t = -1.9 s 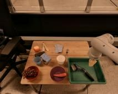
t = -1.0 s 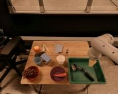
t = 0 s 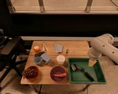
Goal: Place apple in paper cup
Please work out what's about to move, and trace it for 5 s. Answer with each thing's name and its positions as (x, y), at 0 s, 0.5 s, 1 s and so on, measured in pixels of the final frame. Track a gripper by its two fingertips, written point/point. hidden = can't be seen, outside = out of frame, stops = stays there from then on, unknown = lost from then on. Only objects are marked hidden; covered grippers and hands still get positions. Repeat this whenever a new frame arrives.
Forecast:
robot's right gripper: (91, 66)/(88, 55) (91, 65)/(88, 54) (83, 56)/(79, 46) (77, 53)/(73, 42) (76, 52)/(72, 41) (73, 46)/(69, 37) (68, 46)/(62, 38) (68, 46)/(62, 38) (64, 45)/(58, 37) (61, 44)/(54, 37) (55, 45)/(49, 38)

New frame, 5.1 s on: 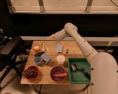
robot's right gripper: (54, 46)/(47, 39) (54, 46)/(47, 39) (51, 46)/(43, 41) (49, 46)/(40, 42) (49, 46)/(41, 42) (48, 46)/(40, 42) (46, 46)/(38, 43) (46, 46)/(38, 43) (44, 45)/(36, 43) (43, 45)/(34, 43) (43, 45)/(34, 44)

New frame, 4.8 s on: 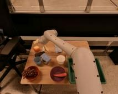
robot's right gripper: (43, 45)/(35, 43) (41, 45)/(33, 44) (41, 46)/(32, 44) (41, 46)/(33, 44) (41, 45)/(33, 44) (41, 45)/(33, 44) (41, 45)/(33, 45) (42, 45)/(33, 45) (42, 46)/(33, 46) (42, 47)/(34, 47) (42, 47)/(34, 47)

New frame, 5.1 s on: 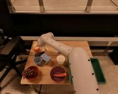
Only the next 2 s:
robot's right gripper: (42, 47)/(34, 47) (42, 47)/(33, 47) (42, 48)/(34, 48) (42, 48)/(34, 48) (41, 49)/(35, 49)

